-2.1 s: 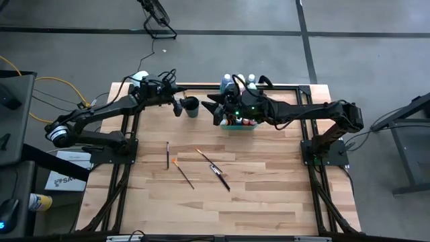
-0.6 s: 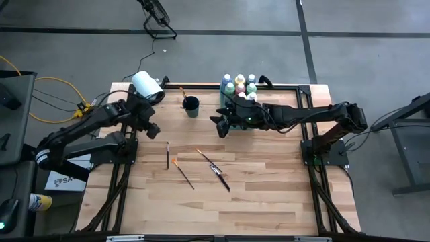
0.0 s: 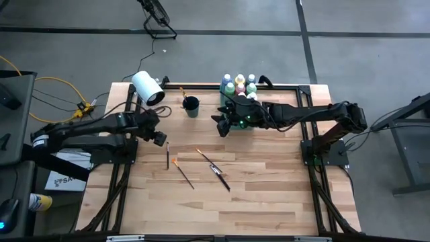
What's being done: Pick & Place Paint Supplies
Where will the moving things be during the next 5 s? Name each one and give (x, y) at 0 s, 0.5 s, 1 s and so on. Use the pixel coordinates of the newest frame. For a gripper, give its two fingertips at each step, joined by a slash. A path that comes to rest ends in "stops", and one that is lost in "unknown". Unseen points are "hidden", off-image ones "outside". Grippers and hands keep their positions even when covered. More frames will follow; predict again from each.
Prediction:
thin black paintbrush: (168, 155) (168, 155) (168, 155) (168, 155) (168, 155) (165, 153) (175, 131) (185, 108) (192, 98) (191, 102) (190, 104)
robot's left gripper: (158, 136)/(164, 139) (163, 139)/(170, 142) (164, 141)/(170, 144) (165, 144)/(169, 146) (166, 145)/(170, 147) (167, 145)/(168, 145) (174, 143)/(174, 143) (195, 107)/(195, 107) (200, 92)/(200, 92) (199, 93)/(199, 94) (196, 90)/(199, 98)
robot's right gripper: (211, 116)/(217, 109) (211, 115)/(217, 108) (212, 115)/(217, 108) (212, 115)/(217, 108) (212, 116)/(218, 108) (212, 116)/(218, 108) (216, 116)/(221, 109) (229, 106)/(234, 98) (233, 106)/(239, 98) stops

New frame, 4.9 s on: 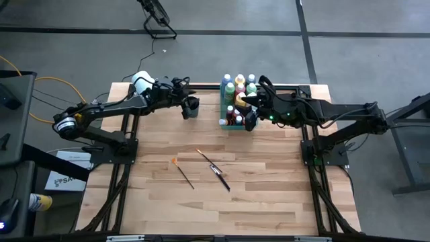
robot's left gripper: (197, 92)/(199, 99) (188, 89)/(190, 98) (173, 93)/(175, 104) (170, 101)/(171, 111) stops
robot's right gripper: (235, 106)/(241, 99) (231, 127)/(233, 119) (211, 131)/(216, 123) (197, 132)/(204, 124) (200, 153)/(205, 147) (205, 157)/(210, 152) (206, 161)/(211, 156) (210, 163)/(212, 160) (212, 162)/(212, 162) (211, 160)/(211, 160) (206, 153)/(206, 153)

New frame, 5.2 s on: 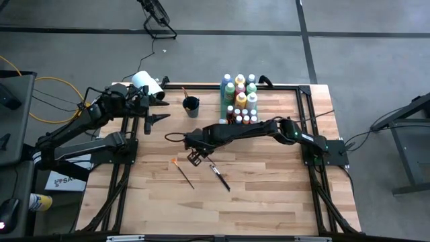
orange-tipped paintbrush: (204, 153) (197, 129) (191, 105) (186, 87) (187, 93) (188, 98) stops
robot's right gripper: (202, 151)/(203, 151) (194, 129)/(195, 129) (185, 93)/(185, 93) (187, 86)/(187, 86) (189, 91)/(189, 91) (188, 96)/(191, 95) (188, 98)/(193, 95) (206, 126)/(210, 123) (206, 148)/(211, 146) (218, 172)/(222, 169) (220, 176)/(224, 173)

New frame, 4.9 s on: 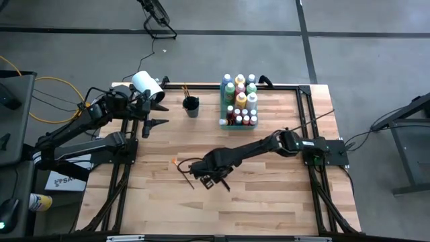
dark purple paintbrush: (220, 177) (220, 177) (221, 176) (224, 174) stops
robot's right gripper: (220, 176)/(224, 173) (222, 176)/(226, 173) (220, 176)/(224, 172) (220, 175)/(224, 172) (220, 174)/(224, 171) (221, 171)/(225, 167) (221, 169)/(224, 165) (221, 169)/(225, 165) (221, 170)/(224, 166) (221, 167)/(223, 164) (224, 170)/(225, 168)

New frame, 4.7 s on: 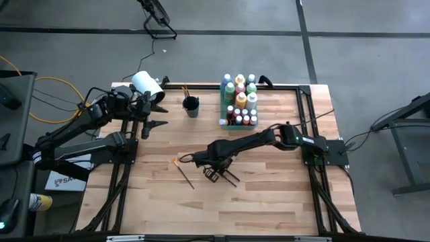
dark purple paintbrush: (228, 172) (224, 172) (221, 172) stops
robot's right gripper: (222, 167)/(224, 164) (224, 169)/(224, 169) (221, 168)/(221, 167) (216, 158)/(216, 158) (206, 163)/(209, 160) (204, 162)/(208, 158) (195, 156)/(199, 151) (187, 151)/(191, 146) (204, 157)/(208, 153) (206, 163)/(210, 158) (208, 166)/(212, 161)

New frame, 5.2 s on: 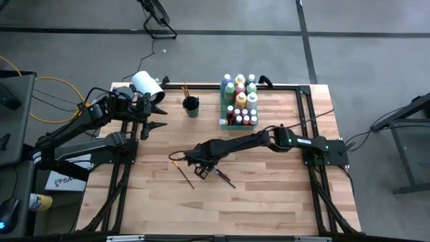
dark purple paintbrush: (219, 171) (218, 171) (216, 170) (212, 149) (203, 127) (190, 109) (182, 102) (181, 100) (184, 99) (188, 100) (191, 102)
robot's left gripper: (167, 113)/(167, 123) (167, 113)/(167, 123) (167, 113)/(167, 123) (167, 113)/(167, 123) (170, 107)/(170, 117) (179, 100)/(178, 111) (184, 93)/(184, 103) (184, 97)/(184, 97) (185, 97)/(185, 98) (190, 96)/(190, 97) (194, 98)/(195, 99)
robot's right gripper: (209, 166)/(212, 162) (209, 166)/(209, 166) (208, 162)/(208, 162) (205, 142)/(205, 142) (200, 112)/(200, 112) (182, 96)/(182, 95) (178, 90)/(178, 90) (177, 88)/(178, 88) (178, 89)/(181, 86) (196, 77)/(205, 68) (199, 86)/(208, 77)

